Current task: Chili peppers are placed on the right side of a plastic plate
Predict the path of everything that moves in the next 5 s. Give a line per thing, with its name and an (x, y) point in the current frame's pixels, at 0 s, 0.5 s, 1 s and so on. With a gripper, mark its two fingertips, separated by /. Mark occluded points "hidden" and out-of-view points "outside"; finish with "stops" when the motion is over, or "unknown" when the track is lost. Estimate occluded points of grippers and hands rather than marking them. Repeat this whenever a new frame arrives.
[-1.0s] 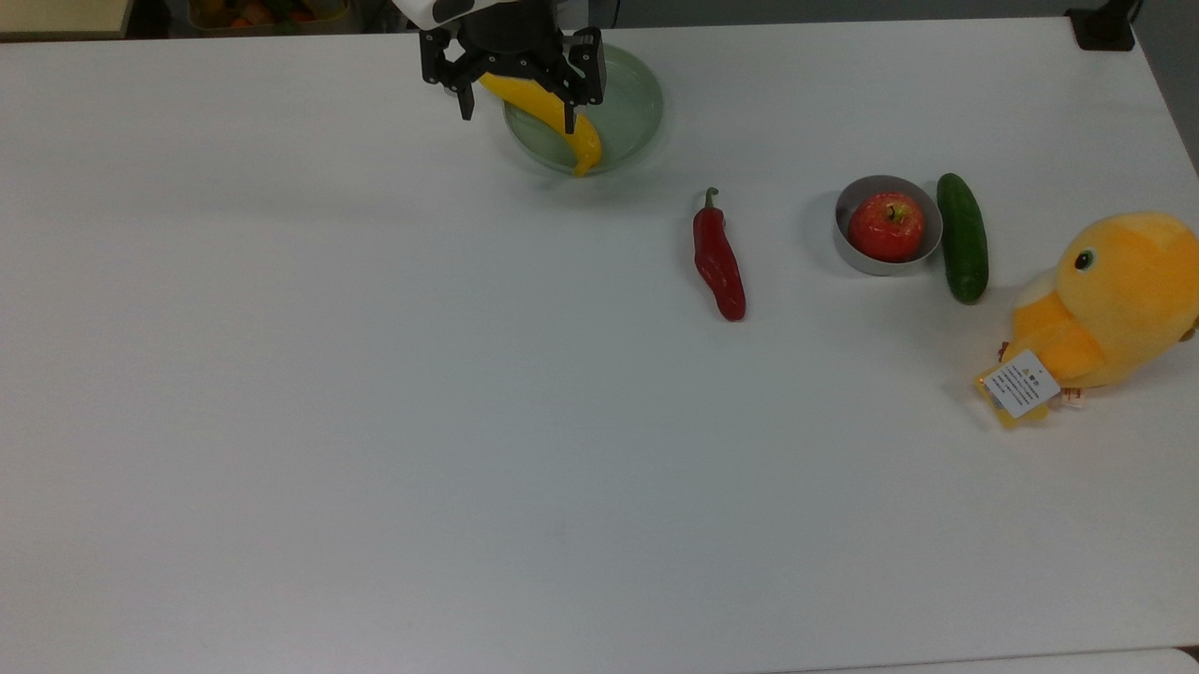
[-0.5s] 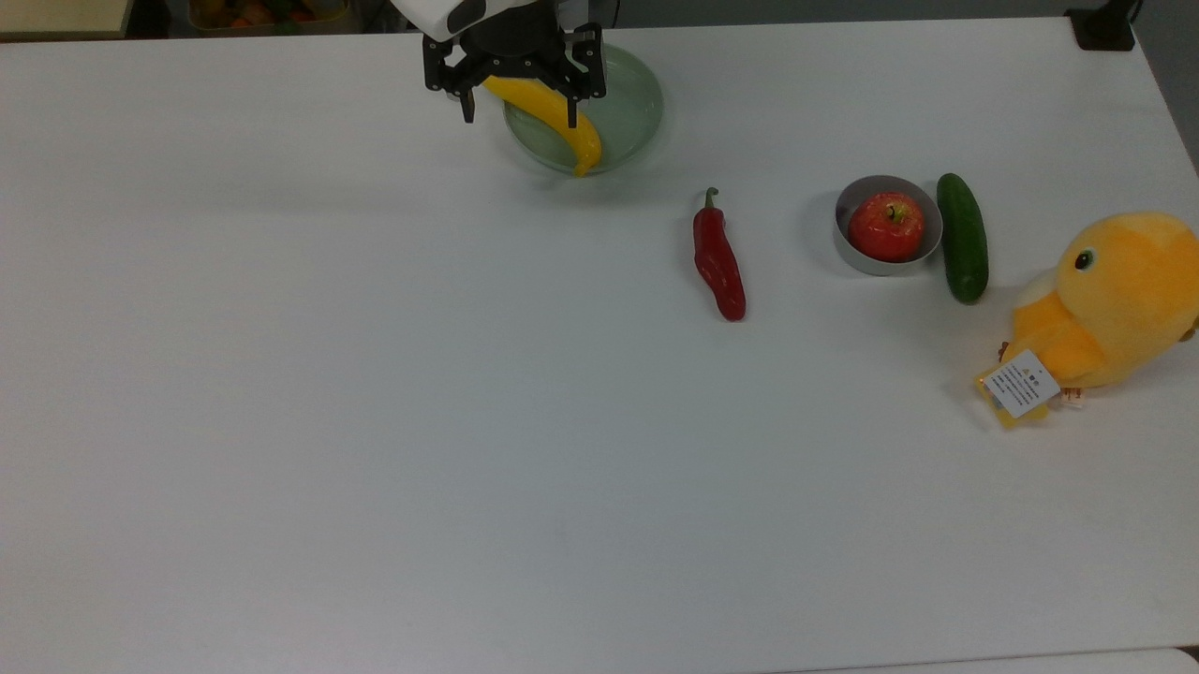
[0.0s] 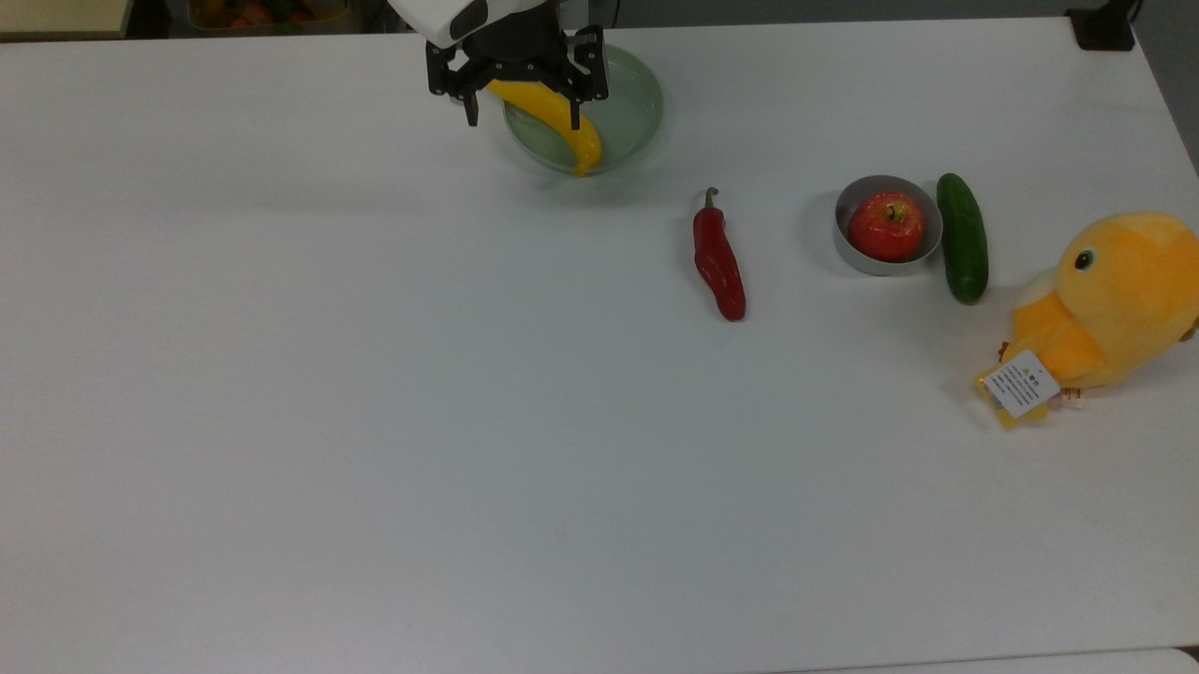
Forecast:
red chili pepper: (717, 260) (717, 260) (717, 260) (717, 260) (716, 261) (710, 264) (680, 268) (603, 243) (503, 161) (458, 106) (431, 108)
gripper: (476, 116)/(570, 121) (539, 164)/(628, 169) (621, 194)/(706, 196) (654, 229)/(734, 236) (669, 241)/(746, 250) (679, 261)/(718, 265) (675, 267)/(708, 271) (585, 258)/(622, 263) (476, 147)/(514, 151) (431, 93)/(466, 97) (422, 96)/(455, 101)

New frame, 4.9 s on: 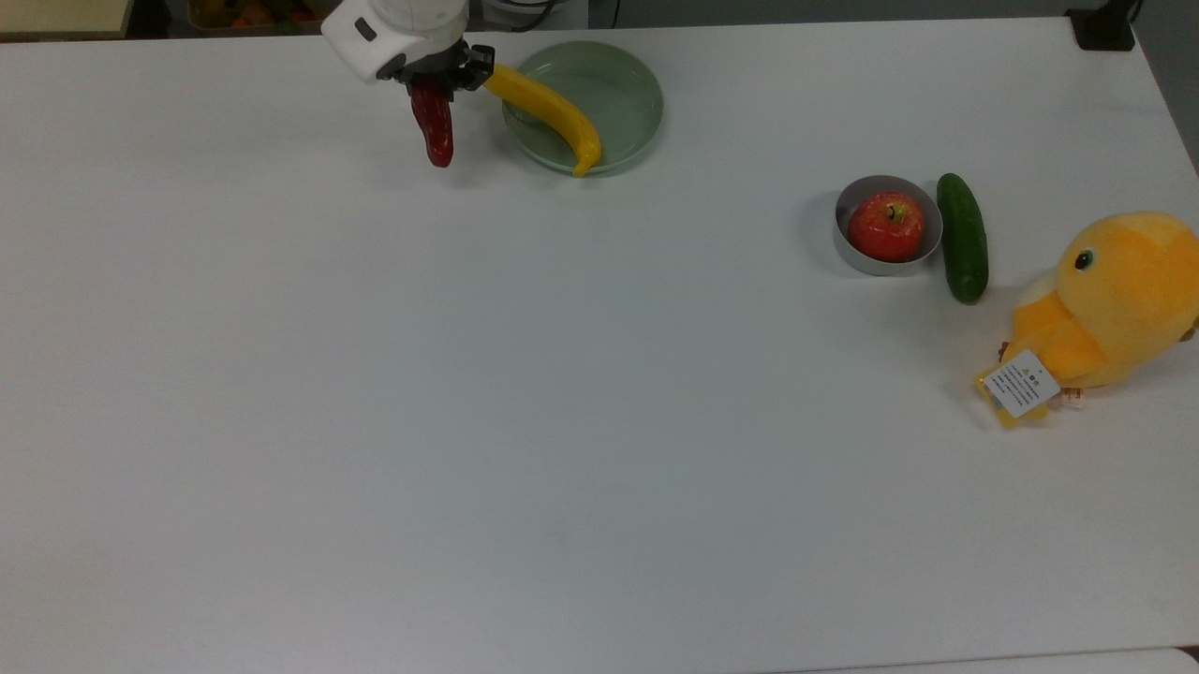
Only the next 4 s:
red chili pepper: (429, 105) (437, 118) (446, 131) stops
gripper: (418, 91)/(451, 96) (427, 107)/(460, 111) (429, 110)/(463, 113) (411, 110)/(484, 114) (390, 118)/(473, 125) (409, 131)/(501, 140) (490, 144)/(582, 150) (517, 149)/(608, 154) (514, 144)/(606, 148)

